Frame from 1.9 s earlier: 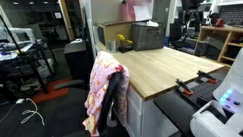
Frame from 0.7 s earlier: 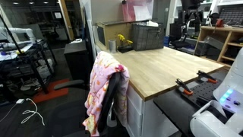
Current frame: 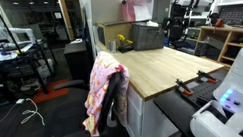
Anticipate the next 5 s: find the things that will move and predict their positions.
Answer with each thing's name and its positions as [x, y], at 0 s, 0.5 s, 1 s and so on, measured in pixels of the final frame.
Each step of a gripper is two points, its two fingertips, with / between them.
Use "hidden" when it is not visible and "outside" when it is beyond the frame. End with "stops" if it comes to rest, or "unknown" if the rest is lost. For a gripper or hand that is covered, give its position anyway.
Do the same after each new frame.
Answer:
gripper: [179, 37]/[166, 37] [166, 43]/[153, 41] [156, 45]/[144, 42] [146, 43]/[135, 41] [139, 46]/[127, 44] [132, 47]/[121, 45] [127, 49]/[116, 48] [120, 52]/[110, 51] [115, 57]/[105, 56] [114, 60]/[107, 61] [113, 61]/[109, 61]

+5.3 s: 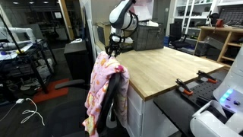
gripper: [114, 59]/[110, 59] [119, 47]/[114, 47] [120, 48]/[115, 48] [123, 51]/[112, 51] [119, 52]/[108, 52] [118, 56]/[108, 56] [114, 57]/[110, 57] [112, 57]/[112, 57] [112, 56]/[112, 56] [120, 57]/[114, 56] [130, 58]/[117, 55]

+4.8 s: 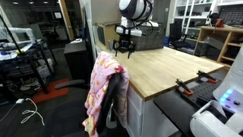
gripper: [127, 58]/[117, 56] [134, 60]/[120, 57] [131, 63]/[119, 58] [131, 63]/[119, 58] [129, 62]/[119, 56] [130, 70]/[121, 63] [124, 71]/[118, 62] [120, 68]/[117, 58] [125, 67]/[123, 58] [122, 75]/[121, 68] [120, 71]/[119, 70]

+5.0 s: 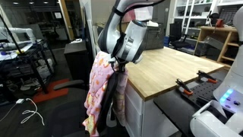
pink patterned blanket: [106, 90] [106, 89] [107, 87] [107, 86] [108, 84] [110, 84] [111, 83] [112, 82] [112, 82] [114, 81] [115, 80]
gripper: [120, 71]/[119, 70] [122, 67]/[122, 66] [125, 61]/[126, 60] [126, 55]/[126, 55] [129, 52]/[129, 51] [138, 51]/[138, 50] [144, 50]/[144, 49] [146, 51]/[146, 51] [145, 50]/[145, 50] [148, 50]/[147, 49] [155, 51]/[155, 50]

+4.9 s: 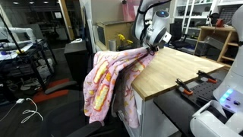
pink patterned blanket: [115, 81] [116, 80] [117, 79] [117, 79] [117, 79] [122, 75] [132, 70] [142, 69] [147, 69] stops
gripper: [153, 50]/[153, 49] [159, 51]/[159, 50] [158, 49]/[158, 48] [158, 49]/[158, 49] [157, 49]/[156, 49] [163, 47]/[163, 46] [178, 46]/[178, 45] [190, 46]/[190, 45] [194, 49]/[195, 48] [196, 52]/[196, 51] [196, 49]/[197, 48]

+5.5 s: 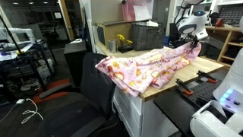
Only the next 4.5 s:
gripper: [196, 47]/[197, 45] [191, 48]/[195, 42] [179, 49]/[181, 42] [171, 51]/[169, 44] [170, 51]/[164, 45] [166, 49]/[159, 42] [165, 48]/[157, 42] [160, 50]/[151, 46] [159, 51]/[149, 50] [164, 50]/[154, 50]

